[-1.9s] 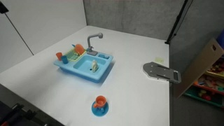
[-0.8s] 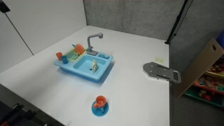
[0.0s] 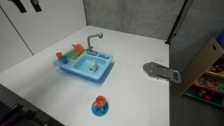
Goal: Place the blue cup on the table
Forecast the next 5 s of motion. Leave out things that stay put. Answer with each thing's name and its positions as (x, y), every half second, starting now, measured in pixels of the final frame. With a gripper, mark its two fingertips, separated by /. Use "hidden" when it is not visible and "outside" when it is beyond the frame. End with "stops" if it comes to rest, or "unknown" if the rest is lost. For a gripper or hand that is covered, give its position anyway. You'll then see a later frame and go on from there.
gripper: (39, 12)/(26, 13) (55, 23)/(40, 23) (60, 30)/(46, 29) (60, 31)/(46, 30) (63, 35)/(49, 33) (66, 44)/(53, 42) (70, 52)/(57, 49) (71, 55)/(59, 53) (71, 55)/(60, 54) (72, 55)/(61, 54) (73, 56)/(63, 55)

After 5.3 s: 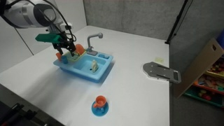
small blue cup: (65, 59) (65, 59) (65, 59) (65, 59) (66, 60) (67, 60) (69, 58) (72, 55) (81, 56) (92, 59) (99, 61)
gripper: (73, 56)/(63, 55) (74, 58)/(64, 57) (74, 59)/(64, 58) (74, 60)/(64, 58) (72, 62)/(67, 61) (71, 61)/(69, 61) (71, 58)/(70, 58) (74, 54)/(73, 54) (83, 55)/(83, 55) (94, 58)/(94, 58) (102, 62)/(101, 61)

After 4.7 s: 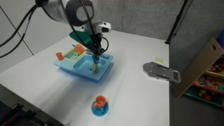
small blue cup: (96, 60) (100, 61) (103, 61) (107, 61) (113, 65) (116, 71) (117, 78) (118, 84) (116, 85) stops
gripper: (97, 60)/(97, 59) (102, 62)/(101, 61) (102, 62)/(101, 61) (109, 61)/(108, 61) (115, 65)/(114, 64) (120, 72)/(120, 71) (121, 81)/(121, 80) (120, 86)/(119, 85) (117, 86)/(117, 85) (117, 87)/(116, 86) (120, 89)/(115, 82)

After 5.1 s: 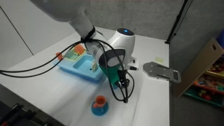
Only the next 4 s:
gripper: (122, 88)/(115, 80) (128, 81)/(119, 71) (124, 71)/(114, 63) (116, 67)/(105, 61) (108, 67)/(96, 61) (107, 68)/(95, 62) (102, 64)/(88, 59) (88, 57)/(73, 53) (69, 52)/(53, 47)

